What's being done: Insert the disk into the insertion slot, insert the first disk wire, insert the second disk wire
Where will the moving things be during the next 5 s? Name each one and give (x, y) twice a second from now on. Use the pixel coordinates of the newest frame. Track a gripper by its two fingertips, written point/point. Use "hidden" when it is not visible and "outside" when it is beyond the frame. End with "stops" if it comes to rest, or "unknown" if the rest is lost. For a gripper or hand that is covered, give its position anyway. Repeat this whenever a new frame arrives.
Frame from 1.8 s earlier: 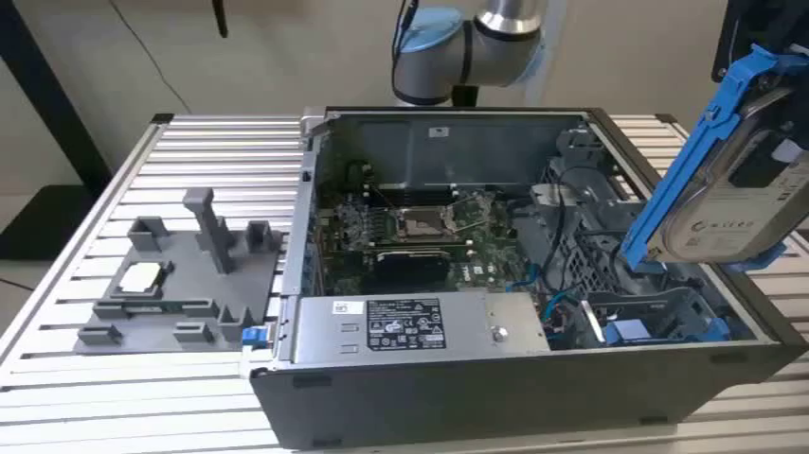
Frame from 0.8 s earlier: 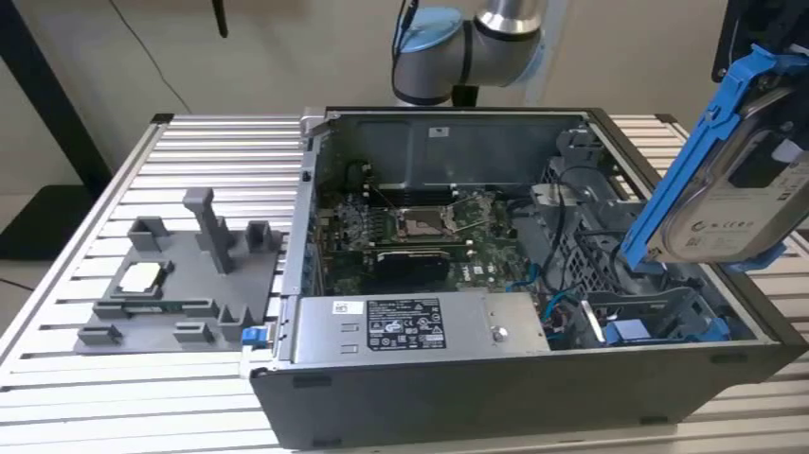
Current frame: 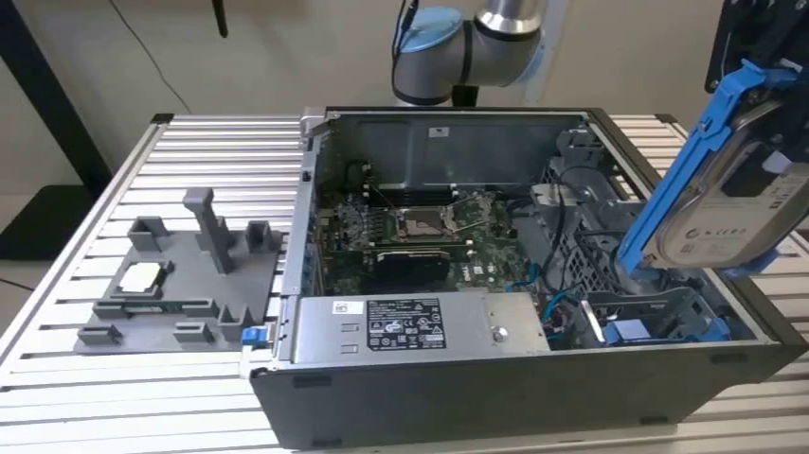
hard disk in blue caddy: (741, 184) (734, 190) (729, 197) (724, 203) (720, 207) (715, 214) (710, 222) (705, 230) (700, 237) (694, 244) (688, 251)
gripper: (716, 170)/(739, 191) (709, 175)/(731, 196) (704, 181)/(725, 202) (700, 185)/(720, 206) (696, 189)/(715, 211) (692, 195)/(710, 216) (688, 204)/(706, 225) (684, 212)/(701, 234) (678, 221)/(695, 242) (673, 228)/(689, 250) (670, 234)/(686, 256)

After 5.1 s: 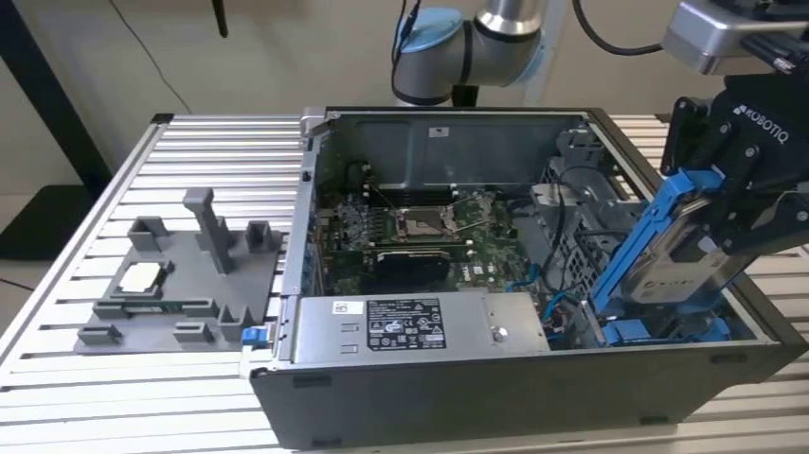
hard disk in blue caddy: (688, 252) (684, 256) (681, 260) (678, 264) (668, 277) (659, 290) (650, 303) (641, 316) stops
gripper: (669, 235)/(685, 256) (667, 239)/(682, 260) (663, 244)/(678, 266) (658, 251)/(672, 273) (653, 258)/(667, 279) (650, 259)/(664, 281) (651, 250)/(670, 279) (652, 243)/(670, 271) (646, 233)/(663, 260) (639, 224)/(656, 249) (636, 222)/(652, 247)

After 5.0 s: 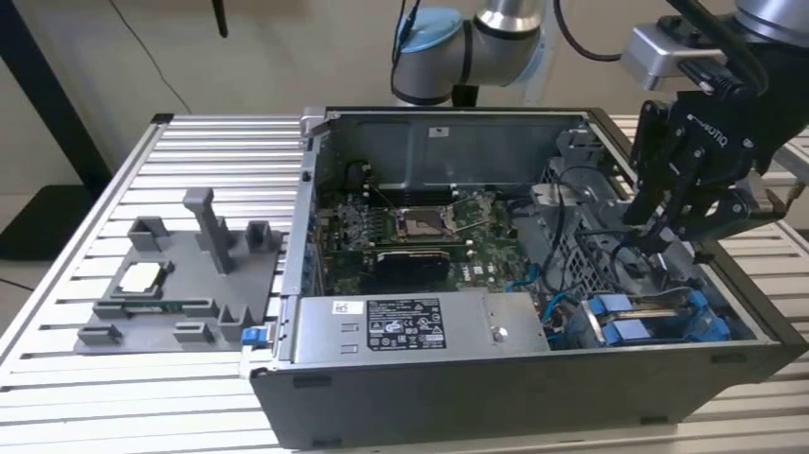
black disk wire: (609, 233) (609, 233) (609, 233) (609, 233) (610, 234) (611, 235) (614, 237) (616, 239) (619, 240) stops
gripper: (636, 222)/(652, 247) (633, 224)/(649, 249) (631, 225)/(647, 250) (635, 232)/(640, 240) (637, 235)/(642, 243) (639, 240)/(644, 247) (644, 244)/(649, 252) (650, 250)/(655, 258) (654, 255)/(659, 263) (656, 259)/(662, 267) (661, 264)/(667, 271)

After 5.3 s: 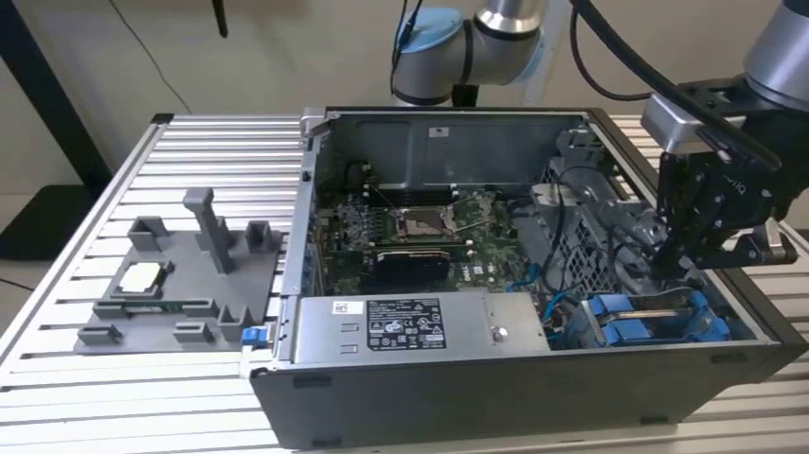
gripper: (666, 265)/(672, 272) (667, 266)/(672, 274) (667, 269)/(672, 277) (668, 272)/(674, 280) (669, 276)/(675, 283) (669, 279)/(674, 287) (670, 281)/(675, 289) (671, 283)/(677, 291) (671, 285)/(676, 293) stops

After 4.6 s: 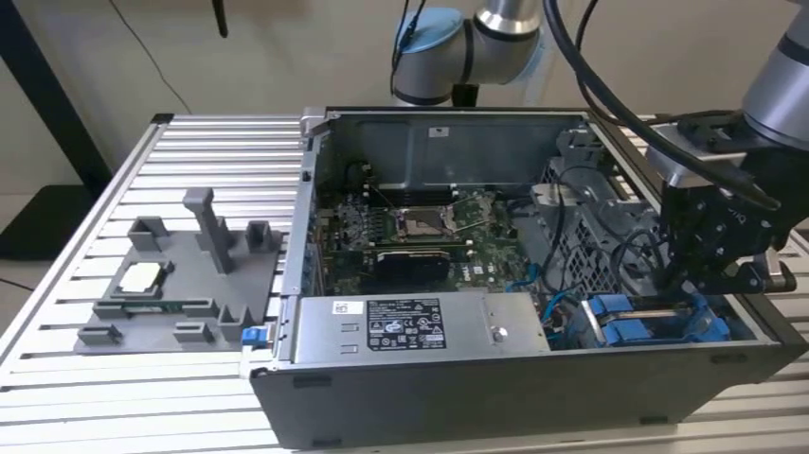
gripper: (669, 289)/(674, 297) (668, 288)/(674, 297) (672, 277)/(682, 291) (679, 267)/(690, 281) (683, 258)/(694, 272) (676, 246)/(685, 260) (680, 240)/(689, 254) (689, 239)/(698, 253) (696, 240)/(706, 255) stops

